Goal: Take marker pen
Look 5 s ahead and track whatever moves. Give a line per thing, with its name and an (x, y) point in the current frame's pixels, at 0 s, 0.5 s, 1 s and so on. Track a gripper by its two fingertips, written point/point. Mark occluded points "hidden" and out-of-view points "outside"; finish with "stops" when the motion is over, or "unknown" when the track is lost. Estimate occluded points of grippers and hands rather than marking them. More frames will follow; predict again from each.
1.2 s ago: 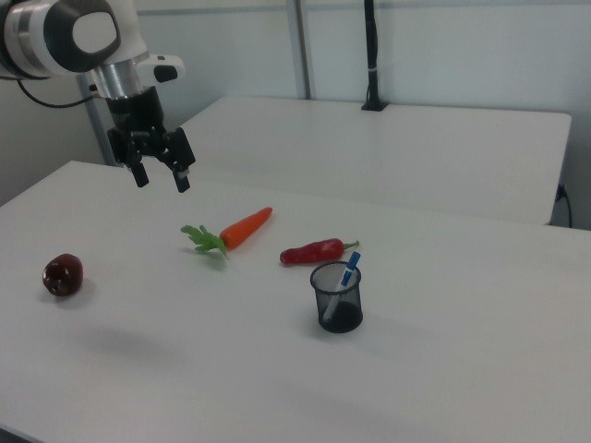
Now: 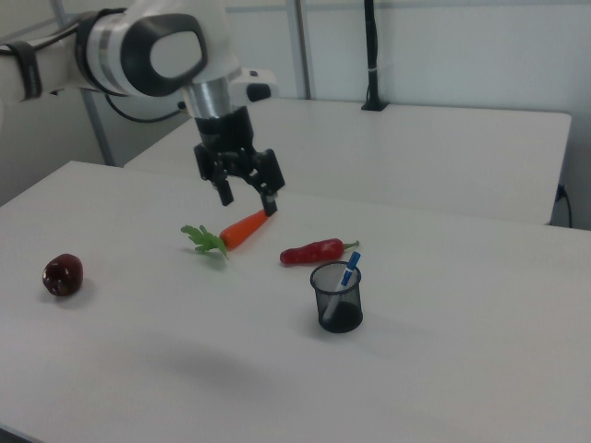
blue and white marker pen: (342, 286) (342, 286) (342, 286) (341, 286) (340, 285) (341, 277) (310, 263) (266, 246) (220, 236) (167, 269) (142, 289)
gripper: (270, 212)/(230, 204) (337, 234)/(302, 221) (353, 248)/(334, 238) (357, 260)/(341, 251) (358, 261)/(348, 255) (357, 256)/(350, 252) (353, 213)/(346, 210) (329, 188)/(322, 185) (231, 206)/(224, 204) (168, 235)/(161, 233) (161, 272)/(154, 271)

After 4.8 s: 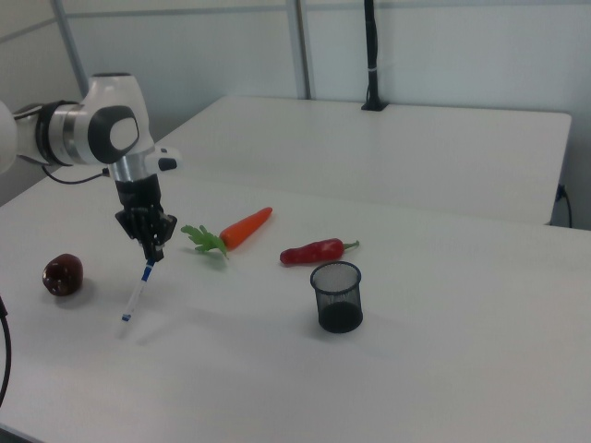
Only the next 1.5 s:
blue and white marker pen: (140, 285) (144, 293) (148, 300) (150, 305)
gripper: (159, 261)/(153, 260) (163, 272)/(156, 271) (177, 259)/(146, 253) (179, 223)/(144, 220)

